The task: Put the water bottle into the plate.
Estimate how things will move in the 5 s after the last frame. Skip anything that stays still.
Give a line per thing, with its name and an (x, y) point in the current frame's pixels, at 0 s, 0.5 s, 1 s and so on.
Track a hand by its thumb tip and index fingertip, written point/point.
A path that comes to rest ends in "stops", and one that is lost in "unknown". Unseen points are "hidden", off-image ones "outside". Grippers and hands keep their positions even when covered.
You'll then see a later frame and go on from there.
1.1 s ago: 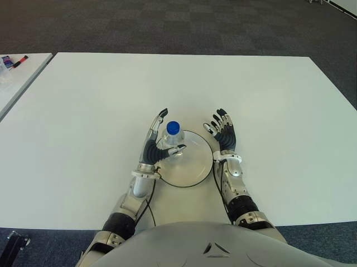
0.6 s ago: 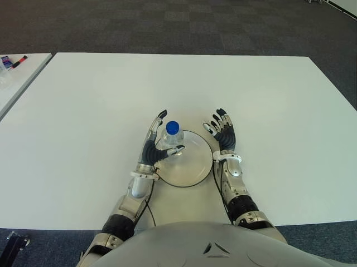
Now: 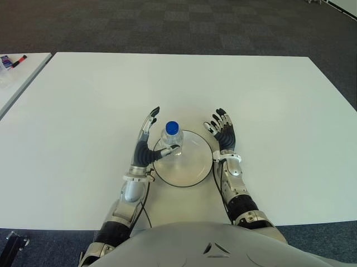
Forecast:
left robot hand: (179, 146)/(159, 107) (180, 148)/(159, 103) (182, 149)/(163, 102) (177, 146)/(156, 100) (161, 138)/(134, 99) (156, 133)/(125, 99) (148, 127)/(119, 100) (148, 128)/(121, 105) (151, 128)/(122, 105) (153, 128)/(123, 104) (156, 128)/(128, 105)

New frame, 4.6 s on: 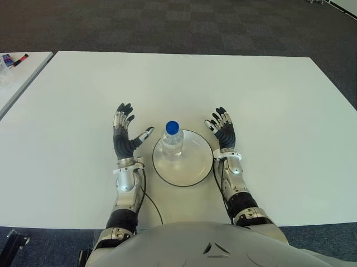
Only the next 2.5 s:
left robot hand: (153, 128)/(123, 103) (157, 129)/(130, 105) (159, 129)/(135, 107) (159, 128)/(135, 107) (160, 128)/(137, 107) (159, 130)/(136, 110)

